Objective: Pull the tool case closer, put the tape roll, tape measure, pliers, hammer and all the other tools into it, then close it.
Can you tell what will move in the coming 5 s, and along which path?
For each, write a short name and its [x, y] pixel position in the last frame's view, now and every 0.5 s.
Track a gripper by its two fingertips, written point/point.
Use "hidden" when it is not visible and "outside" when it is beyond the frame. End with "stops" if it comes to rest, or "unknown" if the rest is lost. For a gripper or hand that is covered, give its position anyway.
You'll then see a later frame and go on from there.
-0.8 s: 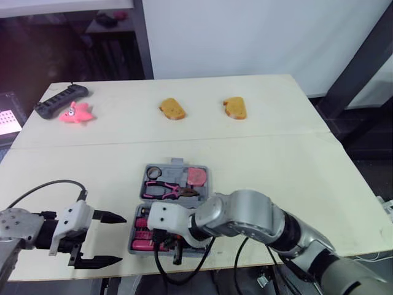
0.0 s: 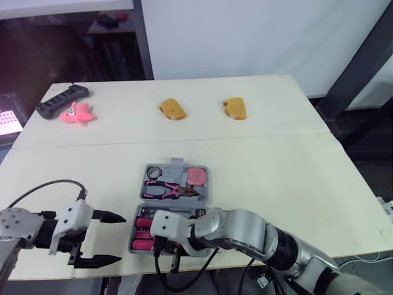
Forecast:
gray tool case: [171, 208] [173, 208] [177, 208] [178, 209] [178, 215] [179, 222] stops
left gripper: [127, 221]/[122, 258] [125, 211]/[124, 245] [128, 198]/[130, 202] [148, 199]/[146, 202] [149, 206]/[146, 209] [149, 214]/[147, 216] [148, 216]/[146, 218] [129, 218]/[128, 220] [145, 236]/[144, 238] [157, 244]/[155, 247] [159, 244]/[157, 246]
right gripper: [154, 228]/[155, 230] [154, 226]/[156, 228] [227, 210]/[228, 213] [214, 199]/[216, 202] [213, 206]/[214, 209] [211, 213]/[212, 216] [211, 214]/[212, 217] [226, 205]/[227, 207] [221, 202]/[222, 204] [211, 197]/[213, 199] [202, 189]/[207, 193]

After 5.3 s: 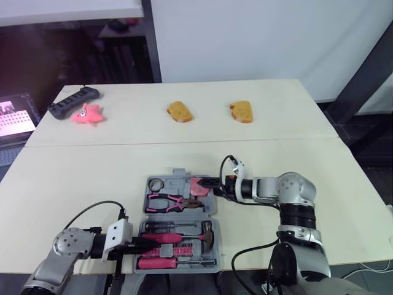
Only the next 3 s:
gray tool case: [177, 222] [176, 223] [176, 222] [175, 222] [176, 240] [179, 245] [179, 244]
left gripper: [159, 243]/[157, 246] [158, 244]/[156, 246] [158, 244]/[156, 246] [157, 242]/[156, 245] [121, 235]/[121, 237] [108, 228]/[108, 230] [111, 217]/[110, 219]
right gripper: [197, 182]/[209, 192] [199, 180]/[208, 192] [198, 179]/[205, 186] [196, 184]/[203, 187] [213, 210]/[224, 240] [239, 201]/[241, 236] [243, 204]/[242, 242]

